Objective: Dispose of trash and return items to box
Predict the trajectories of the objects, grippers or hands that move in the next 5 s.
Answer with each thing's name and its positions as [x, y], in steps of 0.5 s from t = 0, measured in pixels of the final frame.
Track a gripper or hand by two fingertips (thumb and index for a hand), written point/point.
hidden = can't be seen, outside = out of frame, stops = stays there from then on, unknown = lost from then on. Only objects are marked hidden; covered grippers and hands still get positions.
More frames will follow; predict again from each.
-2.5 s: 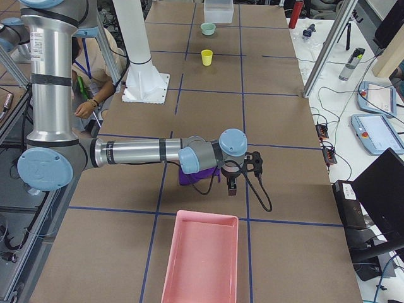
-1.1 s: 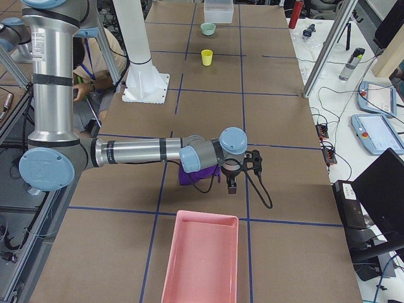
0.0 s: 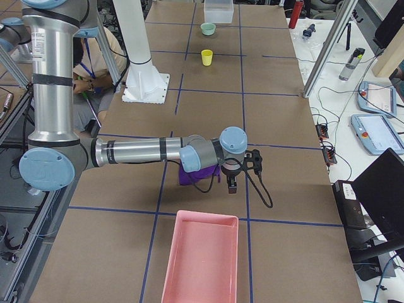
yellow cup: [207, 57] [207, 57] [207, 57] [207, 57] [207, 57] [207, 57] [207, 57] [207, 57] [207, 57] [207, 57] [213, 41]
human hand on the right: [75, 81]/[73, 90] [75, 81]/[73, 90] [75, 81]/[73, 90] [75, 82]/[73, 91] [76, 83]/[74, 91] [77, 83]/[75, 92] [77, 86]/[76, 99] [78, 88]/[78, 104] [78, 88]/[77, 103] [78, 87]/[77, 102] [79, 86]/[77, 98]
robot's left gripper: outside outside outside outside [234, 7]/[230, 12] [224, 30]/[222, 34] [212, 43]/[212, 49] [208, 48]/[208, 54] [208, 52]/[208, 58] [208, 56]/[208, 59] [210, 51]/[210, 51]

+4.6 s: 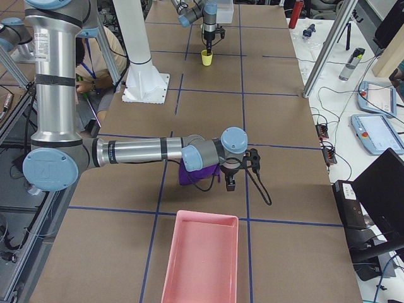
yellow cup: [207, 57] [214, 39] [221, 21] [225, 1] [222, 2] [219, 4] [217, 6] stops
human hand on the right: [78, 87]/[77, 102] [79, 86]/[77, 97] [80, 85]/[77, 93] [81, 86]/[78, 94] [81, 86]/[78, 95] [81, 87]/[79, 96] [82, 87]/[79, 97] [83, 88]/[81, 99] [83, 90]/[82, 102] [85, 90]/[83, 101] [88, 89]/[85, 98]
robot's left gripper: [208, 56]/[208, 58] [211, 49]/[211, 49] [221, 22]/[221, 23] outside outside [220, 4]/[220, 4] [217, 8]/[217, 8] [217, 10]/[217, 10] [217, 10]/[217, 10] [220, 6]/[217, 10] [225, 0]/[221, 5]
robot's right gripper: [227, 167]/[229, 187] [226, 164]/[229, 184] [223, 163]/[227, 181] [221, 165]/[225, 184] [221, 167]/[225, 185] [221, 167]/[225, 185] [220, 167]/[224, 185] [220, 167]/[224, 185] [220, 167]/[224, 185] [220, 162]/[223, 180] [212, 151]/[212, 168]

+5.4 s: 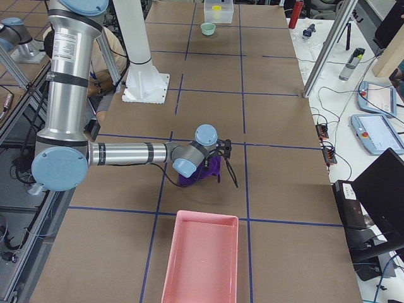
purple cloth: [199, 170] [199, 170] [199, 170] [200, 170] [205, 167] [216, 165] [222, 179] [222, 211] [211, 247] [206, 261] [203, 267]
human hand on the left: outside outside outside outside outside outside [59, 88]/[66, 95] [59, 89]/[65, 95] [58, 85]/[63, 91] [59, 81]/[63, 88] [61, 77]/[65, 85]
human hand on the right: [90, 88]/[86, 96] outside outside outside outside outside [83, 89]/[79, 96] [86, 89]/[81, 96] [76, 82]/[72, 90] [73, 80]/[68, 87] [72, 80]/[66, 85]
robot's left gripper: outside/[225, 2] outside outside outside outside/[232, 0] [234, 2]/[231, 6] [233, 10]/[231, 14] [232, 12]/[229, 17] [231, 13]/[229, 17] [231, 14]/[229, 18] [225, 21]/[223, 26]
robot's right gripper: [204, 148]/[201, 165] [198, 146]/[193, 162] [194, 150]/[190, 164] [191, 159]/[191, 160] [198, 153]/[197, 154] [213, 141]/[213, 142] [219, 158]/[219, 159] [210, 209]/[210, 210] [199, 242]/[199, 244] [197, 254]/[197, 255] [196, 256]/[196, 257]

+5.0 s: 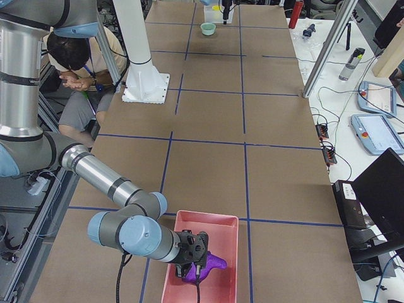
pale green bowl: [208, 29] [208, 29] [208, 29] [208, 29] [208, 29] [208, 28] [208, 28] [214, 16] [217, 6] [219, 1] [220, 2]
human hand on the left: [60, 77]/[64, 85] [72, 78]/[76, 86] [84, 79]/[87, 87] [90, 79]/[93, 87] [89, 78]/[92, 87] [85, 90]/[87, 99] [82, 104]/[80, 114] [88, 94]/[84, 108] [81, 95]/[79, 108] [73, 94]/[72, 106] [69, 87]/[66, 98]
human hand on the right: [71, 80]/[66, 85] [78, 82]/[73, 89] [84, 84]/[80, 92] [87, 83]/[84, 91] [87, 80]/[84, 88] [85, 85]/[83, 94] [84, 92]/[82, 103] [86, 92]/[82, 108] [84, 87]/[78, 96] [80, 83]/[72, 86] [74, 81]/[65, 85]
robot's left gripper: [226, 21]/[224, 26] [217, 22]/[215, 27] [209, 30]/[208, 35] [206, 29]/[206, 35] [207, 30]/[206, 36] [206, 33]/[206, 37] [208, 34]/[208, 35] [213, 23]/[213, 24] outside outside outside
robot's right gripper: [196, 256]/[196, 257] [196, 254]/[196, 256] [209, 228]/[207, 249] [220, 197]/[217, 221] [221, 185]/[220, 208] [221, 173]/[219, 195] [220, 171]/[218, 193] [219, 170]/[217, 192] stops

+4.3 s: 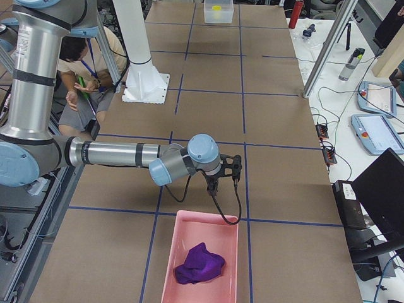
human hand on the left: [75, 97]/[75, 110] [71, 90]/[69, 101] [67, 83]/[63, 93] [65, 80]/[60, 89] [65, 80]/[60, 89] [66, 80]/[60, 89] [68, 80]/[63, 89] [71, 79]/[66, 89] [74, 78]/[69, 88] stops
human hand on the right: [83, 84]/[75, 86] [77, 82]/[68, 85] [71, 80]/[61, 84] [68, 79]/[59, 83] [68, 79]/[60, 83] [69, 79]/[61, 83] [70, 78]/[63, 83] [72, 78]/[66, 84] [73, 77]/[68, 84] stops
robot's left gripper: outside outside outside [223, 0]/[223, 0] [223, 1]/[223, 1] outside/[222, 2] outside outside outside outside outside/[223, 0]
robot's right gripper: [218, 168]/[216, 190] [218, 169]/[216, 190] [218, 168]/[216, 190] [218, 168]/[216, 189] [218, 167]/[216, 188] [218, 166]/[216, 187] [218, 160]/[217, 181] [218, 157]/[217, 177] [216, 156]/[215, 175] [214, 157]/[214, 176] [217, 158]/[220, 177]

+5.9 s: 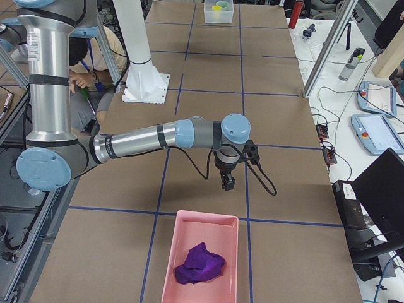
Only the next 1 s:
human hand on the left: [75, 78]/[72, 88] [80, 80]/[78, 90] [84, 82]/[83, 91]
human hand on the right: [75, 76]/[70, 83] [80, 82]/[76, 89] [85, 88]/[81, 95]

